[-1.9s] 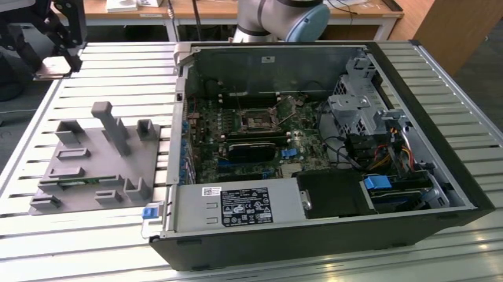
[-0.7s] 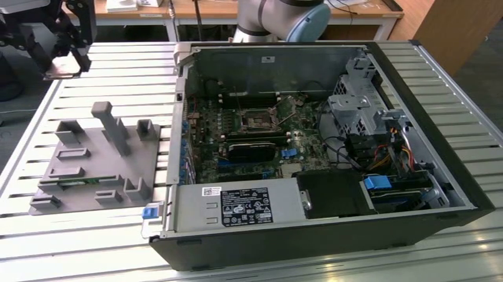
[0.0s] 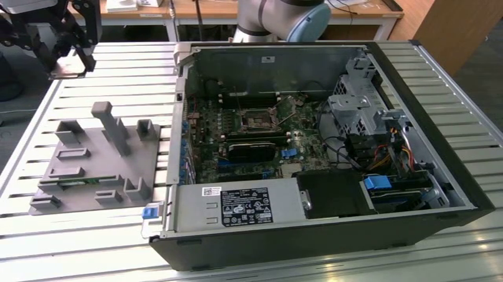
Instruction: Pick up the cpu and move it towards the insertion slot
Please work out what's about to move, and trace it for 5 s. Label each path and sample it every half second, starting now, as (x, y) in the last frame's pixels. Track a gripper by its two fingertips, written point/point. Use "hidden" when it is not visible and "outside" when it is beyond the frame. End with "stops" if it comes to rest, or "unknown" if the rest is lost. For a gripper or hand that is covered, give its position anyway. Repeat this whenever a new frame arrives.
cpu chip: (69, 67) (74, 67) (80, 67) (85, 67) (90, 66) (94, 66) (98, 66) (102, 65) (106, 65) (111, 65) (115, 65)
gripper: (88, 66)/(54, 68) (93, 66)/(59, 67) (98, 66)/(65, 67) (104, 66)/(71, 67) (109, 66)/(76, 67) (114, 66)/(81, 67) (118, 66)/(85, 67) (122, 66)/(89, 67) (126, 66)/(93, 67) (129, 65)/(97, 67) (133, 65)/(101, 66)

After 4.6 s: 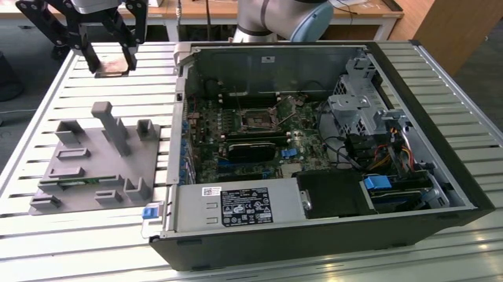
cpu chip: (112, 65) (116, 65) (121, 65) (126, 65) (130, 65) (136, 64) (141, 64) (146, 64) (152, 64) (157, 64) (161, 64)
gripper: (130, 65)/(98, 66) (134, 65)/(102, 66) (138, 65)/(106, 66) (143, 65)/(111, 66) (149, 65)/(117, 66) (153, 65)/(122, 66) (159, 65)/(127, 66) (164, 65)/(133, 66) (169, 65)/(138, 66) (174, 64)/(143, 65) (179, 64)/(148, 65)

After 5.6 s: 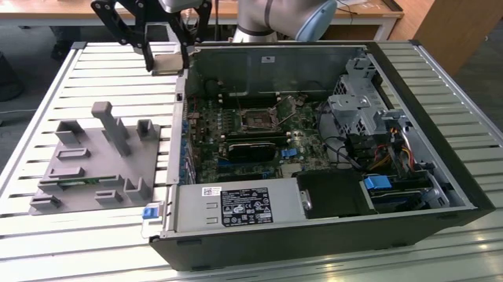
cpu chip: (167, 63) (171, 63) (176, 63) (180, 63) (184, 63) (188, 63) (192, 63) (195, 63) (198, 63) (202, 63) (205, 63)
gripper: (184, 64)/(154, 65) (189, 64)/(158, 65) (193, 64)/(163, 65) (197, 64)/(167, 65) (201, 64)/(171, 65) (205, 64)/(174, 64) (208, 63)/(178, 64) (211, 63)/(181, 64) (214, 63)/(184, 64) (217, 63)/(187, 64) (220, 63)/(191, 64)

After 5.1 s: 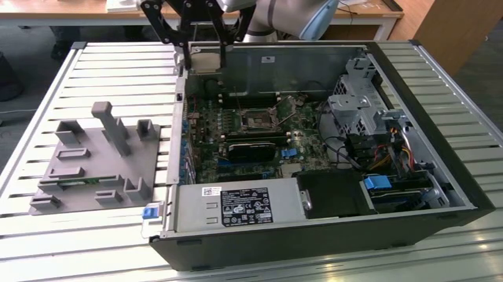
cpu chip: (206, 63) (210, 62) (213, 62) (217, 62) (221, 62) (223, 60) (226, 59) (229, 57) (232, 56) (233, 54) (234, 52)
gripper: (221, 63)/(191, 64) (224, 63)/(195, 64) (228, 63)/(198, 64) (231, 63)/(202, 64) (236, 63)/(207, 64) (241, 63)/(212, 64) (245, 62)/(216, 63) (246, 60)/(217, 60) (247, 57)/(218, 57) (247, 54)/(219, 55) (248, 52)/(220, 53)

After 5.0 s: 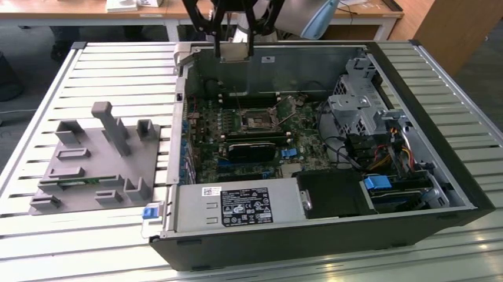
cpu chip: (234, 52) (235, 50) (235, 49) (237, 47) (237, 46) (238, 45) (239, 44) (239, 43) (240, 41) stops
gripper: (248, 52)/(220, 53) (248, 51)/(221, 51) (249, 49)/(222, 50) (250, 48)/(222, 48) (250, 47)/(223, 47) (251, 46)/(224, 46) (252, 44)/(225, 45) (253, 43)/(226, 44) (253, 41)/(227, 42) stops

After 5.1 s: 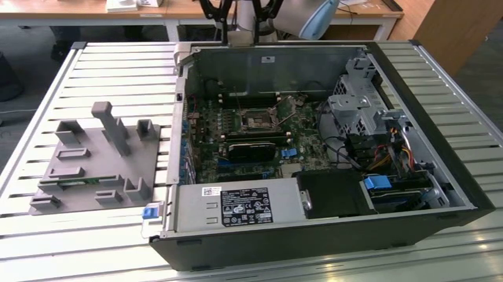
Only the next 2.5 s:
cpu chip: (240, 38) (241, 38) (244, 37) (248, 36) (256, 36) (262, 36)
gripper: (253, 39)/(227, 39) (254, 38)/(228, 39) (255, 37)/(229, 38) (261, 37)/(235, 37) (267, 37)/(242, 37) (274, 36)/(250, 37)

